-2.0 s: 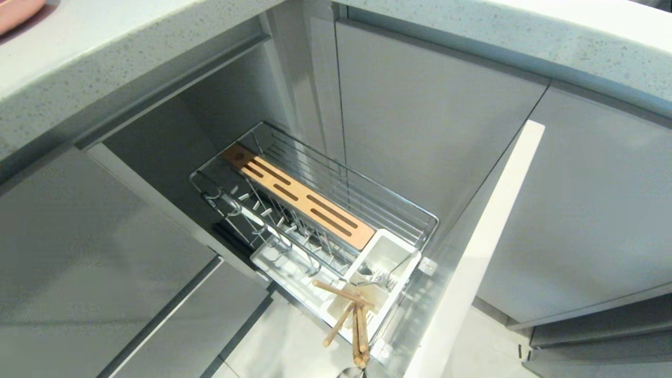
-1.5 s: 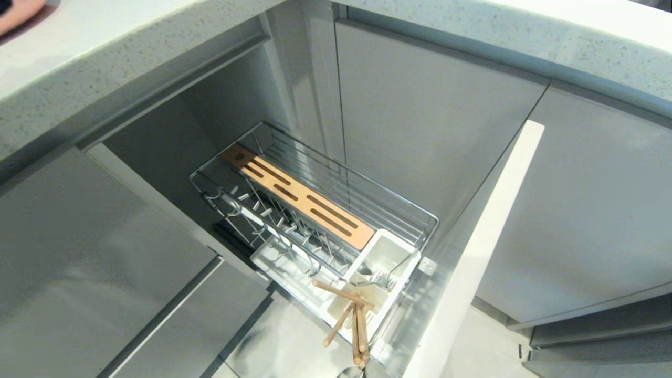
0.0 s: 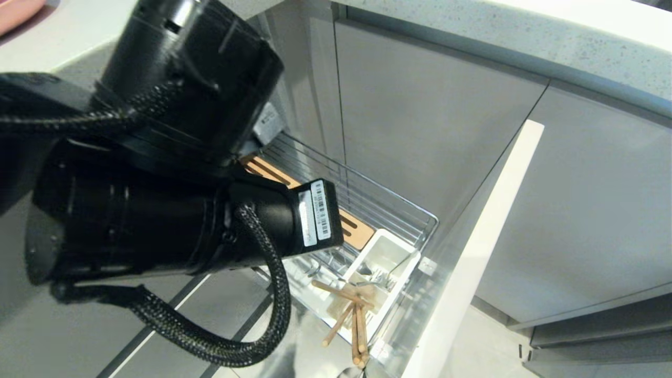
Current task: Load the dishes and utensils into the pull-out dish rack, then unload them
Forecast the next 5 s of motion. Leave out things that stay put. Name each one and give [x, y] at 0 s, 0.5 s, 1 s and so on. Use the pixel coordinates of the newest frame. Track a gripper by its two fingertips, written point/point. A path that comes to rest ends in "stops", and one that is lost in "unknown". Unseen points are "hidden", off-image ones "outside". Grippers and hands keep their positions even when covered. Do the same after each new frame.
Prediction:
metal fork: [369, 281] [369, 281] hidden hidden hidden hidden hidden [369, 279] [366, 274] [363, 270] [359, 262]
robot's left gripper: [334, 235]/[335, 235] [339, 265]/[341, 265] [321, 264]/[360, 270] [328, 273]/[391, 284] [335, 275]/[405, 287] [338, 277]/[404, 288] [363, 282]/[376, 284] [363, 280]/[376, 282] [349, 249]/[363, 250] [345, 237]/[359, 237] [340, 226]/[355, 226]

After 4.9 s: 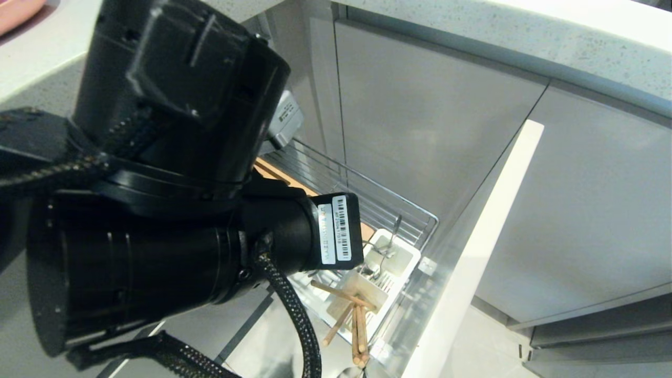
metal fork: [361, 267] [352, 248] [342, 231] [333, 224] [317, 194] [289, 131] [262, 72] [237, 23] [218, 0] hidden hidden
robot's left gripper: [342, 229]/[357, 229] [330, 221]/[346, 220] [314, 213]/[331, 212] [308, 207]/[324, 206] [294, 188]/[311, 185] [250, 103]/[267, 95] [202, 26]/[217, 12] outside outside outside outside

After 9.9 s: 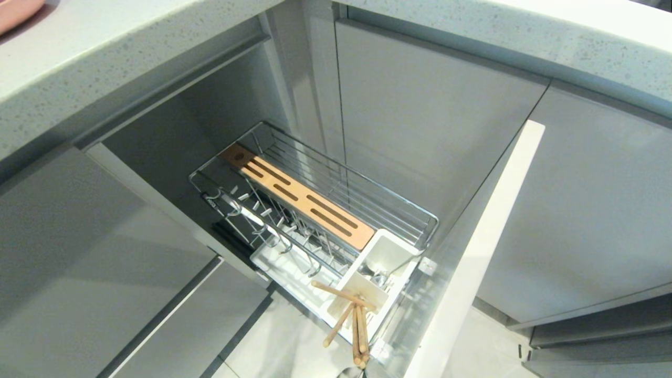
robot's left gripper: outside outside outside outside outside outside [151, 113]/[152, 112] [248, 203]/[249, 203] [283, 248]/[306, 250] [260, 289]/[316, 305] [277, 303]/[345, 325]

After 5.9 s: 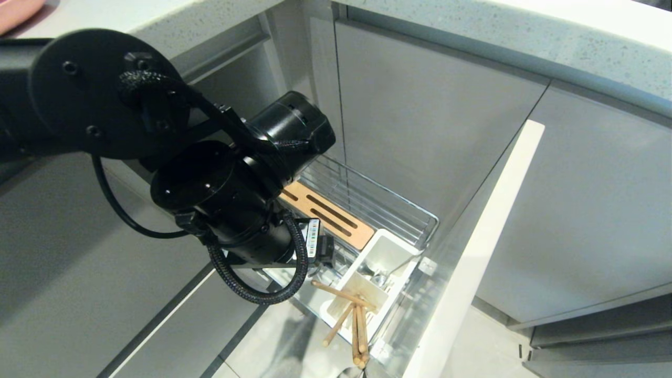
wooden chopstick: [343, 294] [345, 299] [347, 305] [347, 305] [346, 303] [346, 302] [346, 301] [347, 301] [348, 301] [343, 301] [331, 300]
wooden chopstick: [340, 322] [340, 322] [340, 322] [340, 322] [340, 322] [340, 322] [340, 322] [339, 321] [336, 318] [333, 314] [322, 302]
robot's left gripper: [264, 267]/[335, 270] [258, 275]/[331, 282] [244, 297]/[319, 313] [250, 294]/[325, 312] [269, 283]/[343, 293] [283, 302]/[359, 315] [255, 324]/[330, 354] [272, 315]/[337, 352] [283, 305]/[345, 337] [295, 310]/[333, 329] [312, 318]/[317, 321]

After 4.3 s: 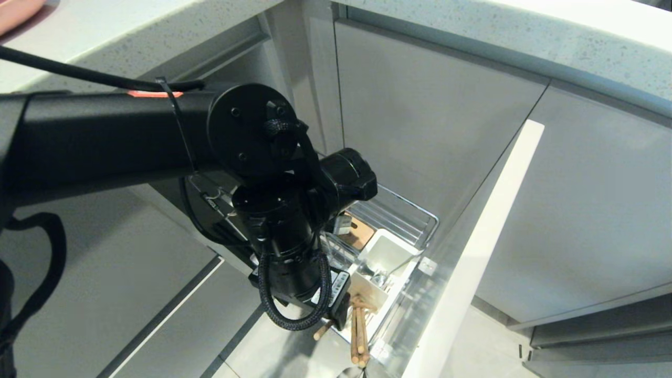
wooden chopstick: [348, 301] [335, 301] [325, 296] [316, 285] [275, 271] [206, 254] [158, 233] hidden hidden hidden hidden
wooden chopstick: [336, 318] [326, 306] [321, 302] stops
pull-out wire dish rack: [346, 245] [339, 241] stops
robot's left gripper: [289, 306]/[341, 333] [312, 319]/[317, 321] [313, 319]/[317, 322] [292, 314]/[297, 317] [250, 311]/[256, 315] [176, 304]/[181, 308] [35, 203]/[31, 205] outside stops

